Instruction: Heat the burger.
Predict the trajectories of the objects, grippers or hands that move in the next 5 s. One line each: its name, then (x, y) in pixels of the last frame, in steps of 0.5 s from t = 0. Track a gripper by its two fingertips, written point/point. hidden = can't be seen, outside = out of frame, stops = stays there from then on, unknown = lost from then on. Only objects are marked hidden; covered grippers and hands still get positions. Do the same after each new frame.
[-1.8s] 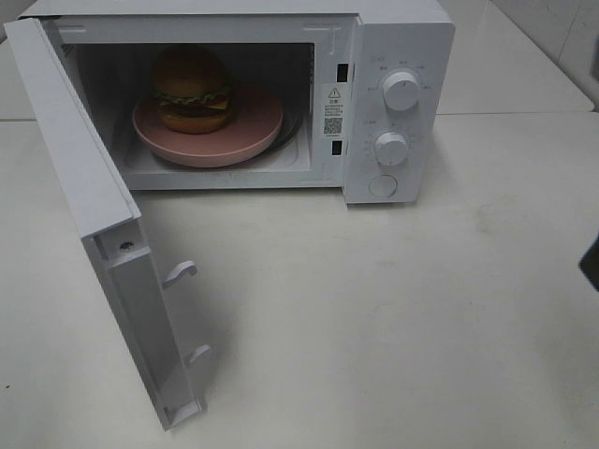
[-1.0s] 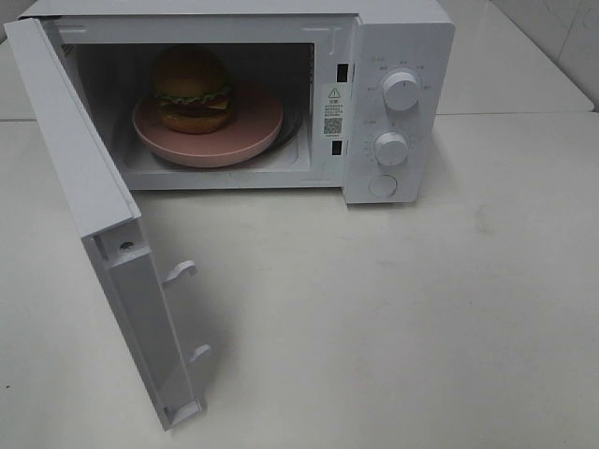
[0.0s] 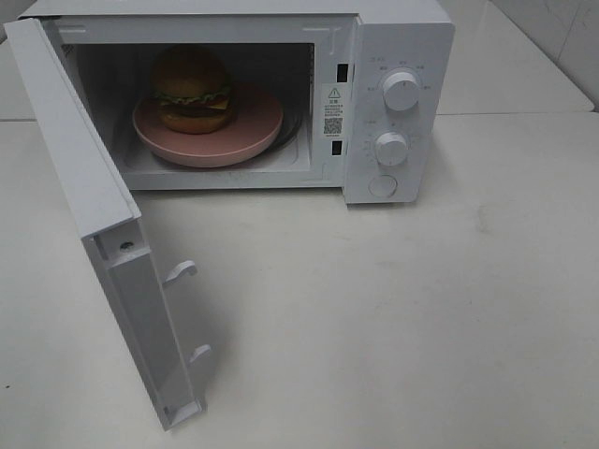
white microwave door: (101, 211) (101, 211) (101, 211) (101, 211) (101, 211) (101, 211) (101, 211) (101, 211) (142, 192) (171, 166) (195, 140)
left gripper: outside outside outside outside outside outside outside (16, 159)/(21, 168) (83, 158)/(89, 167) (146, 138)/(153, 145) (205, 113)/(212, 118)

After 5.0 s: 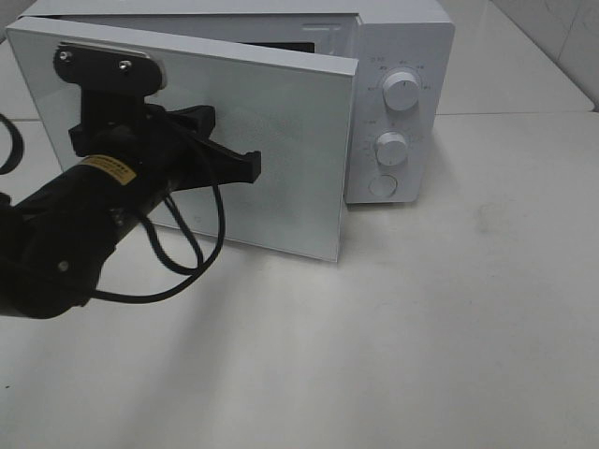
white microwave door: (195, 140) (198, 123) (198, 116) stops
left gripper: (205, 113)/(212, 118) (235, 98)/(244, 102) (256, 99)/(264, 102) (265, 127)/(274, 131) (267, 205)/(267, 215) (268, 277)/(259, 291) outside outside outside outside outside

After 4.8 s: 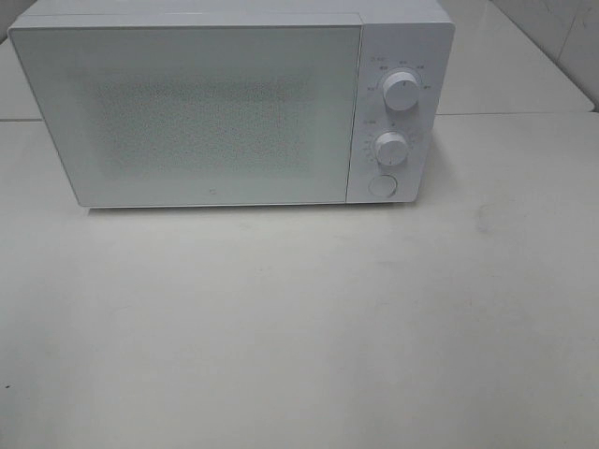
right gripper: outside outside outside outside outside outside outside (577, 165)/(582, 152) (530, 149)/(535, 137) (476, 140)/(488, 130) (448, 174)/(492, 169)

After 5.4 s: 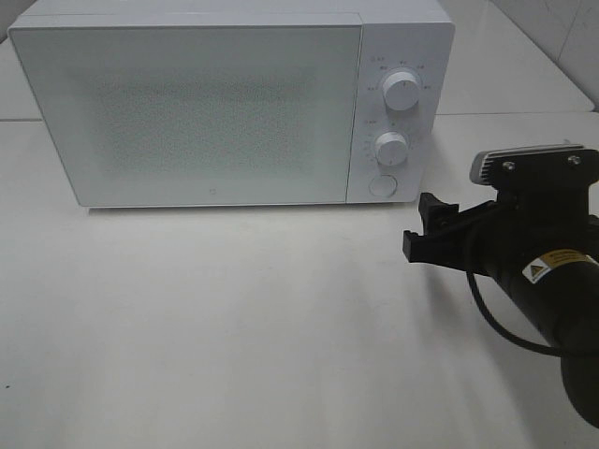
right gripper: (426, 200)/(494, 201) (387, 171)/(452, 172) (361, 151)/(425, 152) (358, 151)/(420, 151) (362, 147)/(422, 148) (375, 147)/(407, 148) (375, 147)/(407, 148) (375, 147)/(407, 148) (376, 144)/(406, 151) (377, 140)/(404, 156) (380, 137)/(400, 159)

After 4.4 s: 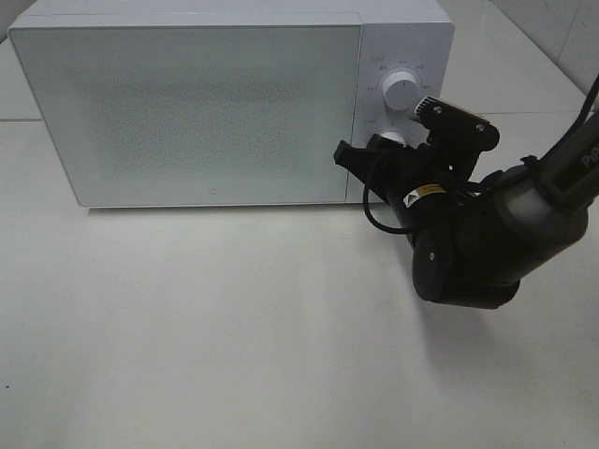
right gripper: (376, 140)/(405, 155) (380, 138)/(401, 158) (383, 135)/(396, 161) (387, 133)/(391, 164) (392, 133)/(387, 164) (395, 133)/(384, 165) (394, 132)/(384, 174) (390, 134)/(387, 189) (380, 152)/(374, 199) (381, 215)/(389, 225) (456, 262)/(473, 254)

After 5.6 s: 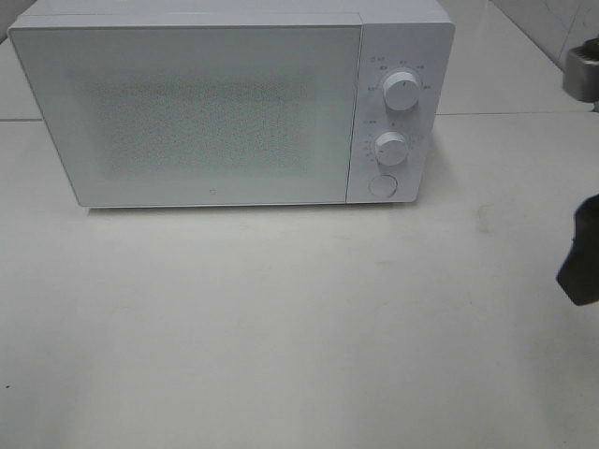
right gripper: (569, 294)/(583, 299) outside outside outside outside outside outside outside (582, 135)/(587, 119) (537, 112)/(542, 97) (482, 107)/(487, 93)

